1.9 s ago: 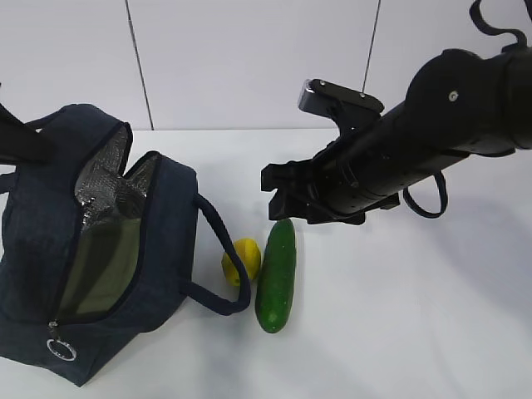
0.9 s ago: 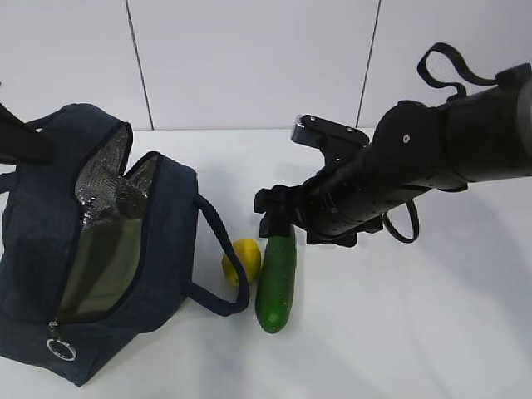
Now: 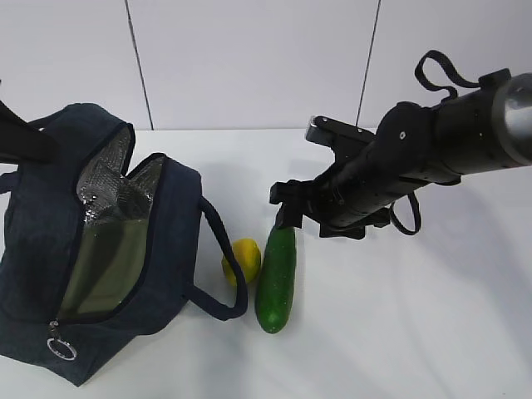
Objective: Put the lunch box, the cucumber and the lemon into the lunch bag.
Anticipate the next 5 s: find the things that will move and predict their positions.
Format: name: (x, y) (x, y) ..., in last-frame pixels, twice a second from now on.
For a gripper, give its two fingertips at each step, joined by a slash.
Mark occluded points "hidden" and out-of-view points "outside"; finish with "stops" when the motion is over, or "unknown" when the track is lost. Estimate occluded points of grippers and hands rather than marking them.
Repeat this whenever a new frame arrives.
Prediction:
robot's right gripper: (278, 223)/(315, 231) (273, 224)/(309, 234) (265, 226)/(301, 234) (259, 227)/(294, 235) (260, 231)/(295, 238) (260, 235)/(296, 242) (261, 235)/(295, 242) (262, 236)/(294, 242) (263, 244)/(295, 250) (266, 246)/(293, 251) (266, 249)/(293, 254)

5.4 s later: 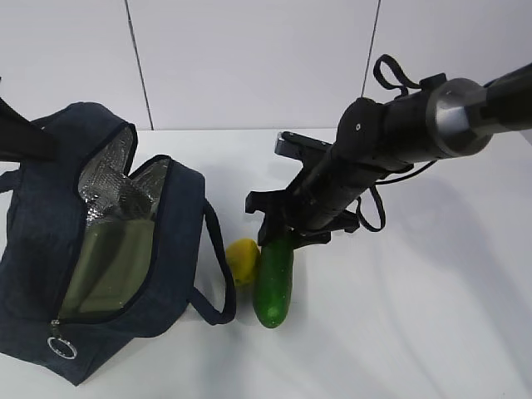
green cucumber: (274, 273) (271, 246) (241, 220) (192, 204) (147, 201) (135, 210) (135, 216) (133, 212) (128, 220) (127, 233) (144, 241)
robot's right gripper: (261, 240)/(286, 244) (254, 213)/(279, 216) (235, 181)/(262, 187) (167, 147)/(192, 161) (120, 147)/(148, 163) (113, 156)/(142, 171) (119, 164)/(146, 180) (121, 159)/(148, 174) (108, 179)/(136, 192) (109, 171)/(137, 182) (106, 176)/(136, 187)

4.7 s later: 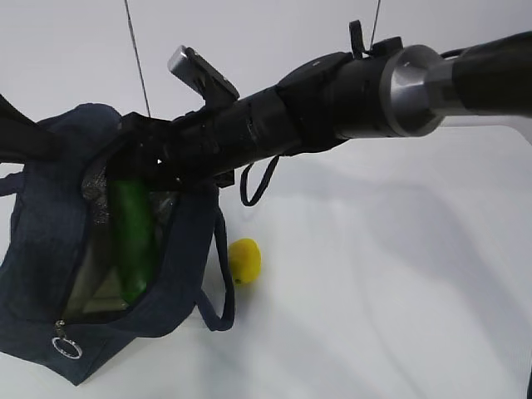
green cucumber: (133, 239) (151, 242) (154, 240) (154, 240) (155, 240) (155, 240) (153, 240) (144, 238) stops
navy lunch bag: (104, 245) (105, 246) (105, 246) (105, 246) (105, 247) (105, 247) (102, 247) (93, 245) stops
robot's left gripper: (61, 152)/(62, 152) (62, 152)/(62, 152) (61, 153)/(62, 153) (61, 153)/(62, 153) (61, 155)/(62, 155) (62, 156)/(62, 156) (58, 157)/(59, 157) (37, 156)/(37, 155) stops
robot's right gripper: (109, 171)/(139, 183) (97, 186)/(129, 194) (125, 184)/(156, 186) (178, 191)/(205, 196) (222, 210)/(251, 214) (267, 178)/(298, 185) (253, 201)/(282, 212) (245, 222)/(272, 233) (238, 222)/(264, 234) (239, 219)/(273, 232) (232, 242)/(267, 260)

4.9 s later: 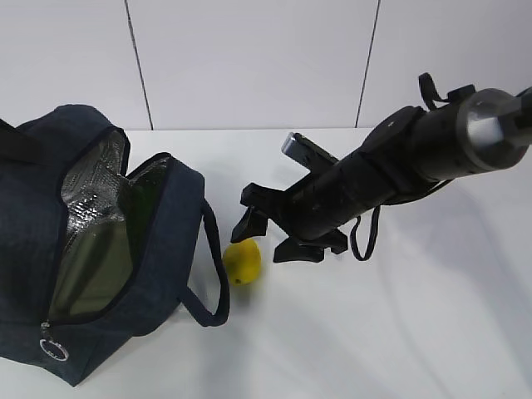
yellow lemon: (242, 261) (242, 261) (242, 261) (242, 261) (242, 261) (242, 261) (239, 257) (234, 237) (227, 202) (195, 178) (147, 172)
robot's right gripper: (234, 239)/(269, 256) (230, 244)/(265, 262) (227, 244)/(261, 260) (228, 243)/(262, 258) (226, 250)/(260, 266) (223, 258)/(253, 273) (224, 263)/(247, 275) (218, 226)/(241, 236) (212, 204)/(236, 214) (193, 175)/(218, 188) (122, 159)/(151, 175)

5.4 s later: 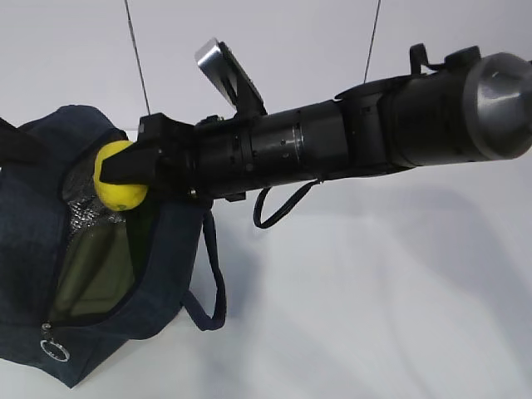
green cucumber: (144, 238) (144, 238) (144, 238) (144, 238) (144, 238) (144, 238) (144, 238) (142, 238) (140, 237) (136, 235) (133, 234)
yellow lemon: (121, 175) (110, 172) hidden hidden hidden hidden hidden hidden hidden hidden hidden
robot's right gripper: (105, 172)/(134, 186) (90, 170)/(124, 180) (86, 166)/(122, 173) (93, 185)/(126, 188) (175, 184)/(212, 180) (213, 199)/(252, 201) (195, 214)/(234, 218) (159, 220)/(196, 229) (155, 231)/(189, 241) (166, 240)/(191, 249) (149, 248)/(167, 256)

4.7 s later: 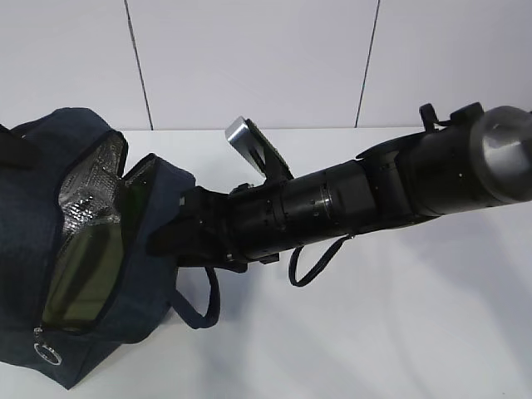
green cucumber: (134, 234) (132, 234) (130, 232) (168, 222) (211, 224) hidden hidden hidden hidden hidden hidden
navy lunch bag: (86, 247) (85, 247) (85, 247) (126, 236) (177, 245) (231, 261) (259, 266) (258, 256) (249, 241) stops
olive green lunch box: (90, 273) (88, 273) (86, 274) (128, 262) (179, 268) (234, 276) (263, 277) (258, 268) (249, 255) (249, 258) hidden
robot's left gripper: (35, 161)/(36, 161) (35, 161)/(35, 161) (35, 162)/(35, 162) (70, 162)/(70, 162) (132, 168)/(133, 168) (195, 181)/(196, 181) (230, 207)/(231, 207) (225, 196)/(225, 196) (216, 181)/(217, 181) (211, 195)/(227, 191) (198, 163)/(223, 160)
robot's right gripper: (149, 246)/(171, 256) (153, 251)/(162, 255) (161, 249)/(162, 249) (195, 222)/(196, 222) (245, 221)/(246, 221) (293, 218)/(293, 218) (311, 223)/(312, 223) (294, 207)/(295, 207) (279, 196)/(280, 196) (268, 192)/(281, 189) (262, 193)/(279, 189)

